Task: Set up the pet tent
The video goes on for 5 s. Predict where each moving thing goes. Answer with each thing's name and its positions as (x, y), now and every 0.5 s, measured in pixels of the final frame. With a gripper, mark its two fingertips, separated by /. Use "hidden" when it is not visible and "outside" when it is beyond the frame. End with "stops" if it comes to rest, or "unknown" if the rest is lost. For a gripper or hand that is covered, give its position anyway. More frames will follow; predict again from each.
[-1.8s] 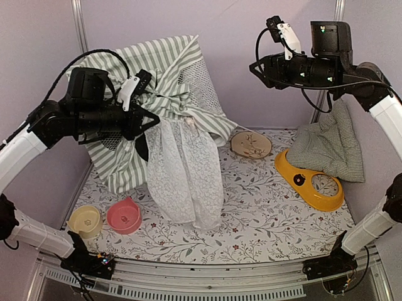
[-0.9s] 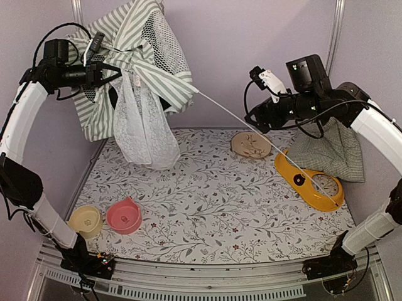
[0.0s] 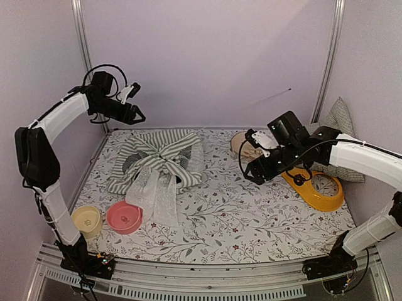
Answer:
green-and-white striped pet tent: (157, 171) (157, 171) (157, 171) (157, 171) (157, 171) (157, 171) (157, 171) (157, 171) (163, 171) (171, 173) (176, 174)
robot's left gripper: (136, 117)/(145, 119) (127, 116)/(139, 116) (130, 132)/(141, 129) (127, 134)/(134, 130) (128, 133)/(132, 130) (129, 130)/(131, 128) (130, 131)/(130, 130) (133, 134)/(135, 133) (145, 150)/(145, 150) (159, 162)/(159, 162) (156, 138)/(156, 138)
robot's right gripper: (244, 176)/(261, 165) (242, 215)/(257, 203) (242, 221)/(254, 210) (225, 194)/(239, 184) (215, 190)/(228, 180) (219, 201)/(230, 192) (209, 187)/(221, 178) (180, 169)/(193, 159) (213, 193)/(217, 189) (231, 186)/(236, 181) (171, 128)/(182, 118)

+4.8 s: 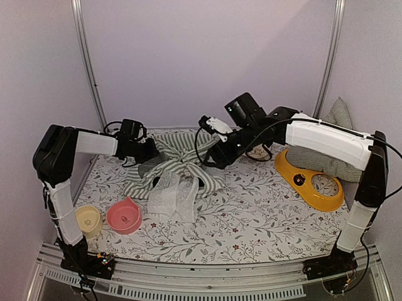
green-and-white striped pet tent: (176, 174) (180, 177) (194, 188) (205, 196) stops
robot's left gripper: (158, 153)/(158, 153) (163, 154)/(163, 154) (195, 185)/(196, 185) (157, 148)/(160, 146) (155, 159)/(157, 157) (157, 154)/(160, 153) (159, 159)/(161, 158) stops
robot's right gripper: (205, 164)/(217, 153) (172, 152)/(181, 143) (183, 152)/(192, 145) (178, 161)/(186, 154) (173, 162)/(178, 156) (171, 156)/(173, 154) (170, 160)/(173, 157) (173, 160)/(173, 159) (172, 162)/(175, 159) (174, 161)/(178, 157) (172, 150)/(177, 145)

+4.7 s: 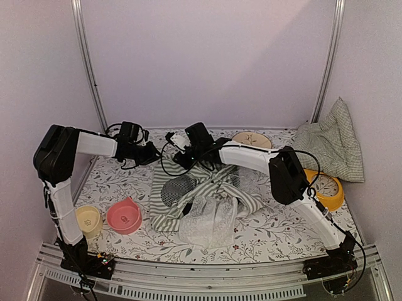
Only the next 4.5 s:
robot's left gripper: (158, 158)/(162, 156) (159, 158)/(162, 156) (159, 158)/(163, 156) (159, 157)/(162, 155) (156, 159)/(160, 157) (155, 167)/(157, 163) (159, 164)/(161, 161) stops
robot's right gripper: (174, 160)/(178, 155) (174, 155)/(179, 150) (181, 161)/(185, 157) (181, 162)/(181, 162) (183, 161)/(183, 161) (182, 161)/(183, 160) (183, 160)/(183, 160) (184, 163)/(185, 163) (186, 164)/(186, 164) (177, 157)/(183, 152)

